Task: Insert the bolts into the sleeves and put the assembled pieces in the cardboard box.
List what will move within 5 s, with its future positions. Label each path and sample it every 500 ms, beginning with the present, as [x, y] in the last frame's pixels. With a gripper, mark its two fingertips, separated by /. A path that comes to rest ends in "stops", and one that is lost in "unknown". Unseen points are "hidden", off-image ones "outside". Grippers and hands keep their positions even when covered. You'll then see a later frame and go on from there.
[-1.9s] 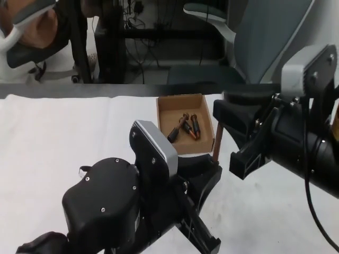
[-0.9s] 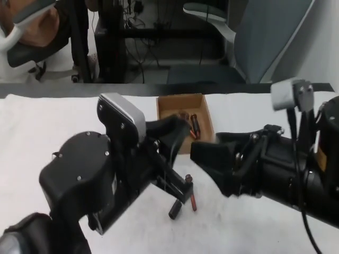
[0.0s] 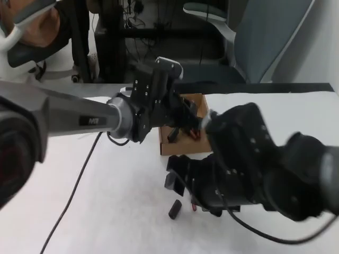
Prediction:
rusty bolt: [191, 193] [191, 193] hidden hidden hidden [191, 193] [191, 193] [190, 193] [188, 195] [188, 141] [215, 97]
black sleeve: [175, 210] [175, 210] [175, 210] [176, 211] [180, 214] hidden hidden hidden hidden hidden [265, 163]
left gripper: [183, 101]/[194, 108] [167, 72]/[179, 88] [148, 81]/[152, 88] [141, 124]/[143, 131] [143, 141]/[145, 150] [175, 152]/[170, 162] [196, 172]/[172, 180] [202, 180]/[176, 186] [193, 181]/[179, 184] [189, 125]/[184, 129] [208, 64]/[219, 75]
right gripper: [177, 191]/[197, 186] [173, 220]/[196, 230] [178, 210]/[208, 224] [173, 216]/[200, 220] [176, 181]/[185, 182] [175, 124]/[184, 126] outside outside outside outside [257, 172]/[268, 155]

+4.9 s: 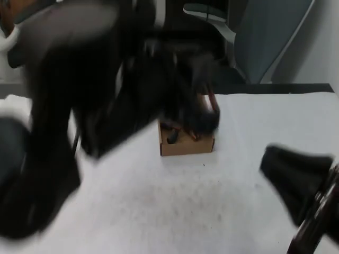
black sleeve: [167, 124] hidden hidden hidden hidden hidden hidden [167, 123] [167, 122] [170, 119] [171, 118]
rusty bolt: [210, 91] [234, 122] [233, 152] [231, 165] [234, 175] [237, 200] [224, 183] [206, 156] [189, 133] [189, 135] [190, 137]
black sleeve: [270, 157] [244, 190] [242, 196] [239, 203] [238, 205] [238, 204] [224, 177] [206, 152] [189, 136] stops
left gripper: [204, 59]/[215, 69] [225, 85]/[239, 98] [224, 111]/[238, 126] [222, 123]/[236, 138] [227, 134]/[240, 151] [236, 159]/[261, 196] [174, 112]/[191, 135] [114, 88]/[122, 96] [83, 127]/[90, 135] [39, 113]/[47, 119] outside
right gripper: [262, 165]/[272, 149] [238, 198]/[249, 181] [236, 203]/[246, 185] [233, 210]/[244, 192] [232, 212]/[243, 194] [233, 211]/[244, 192] [217, 181]/[229, 166] [197, 148]/[208, 137] [178, 122]/[187, 110] outside outside

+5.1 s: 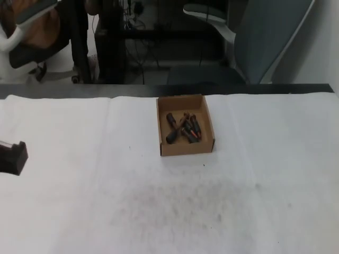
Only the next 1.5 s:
left gripper: outside [51, 151]/[56, 158] [75, 179]/[81, 187] [57, 190]/[64, 197]
right gripper: outside [311, 165]/[318, 155] [311, 172]/[318, 163] [316, 193]/[324, 183]

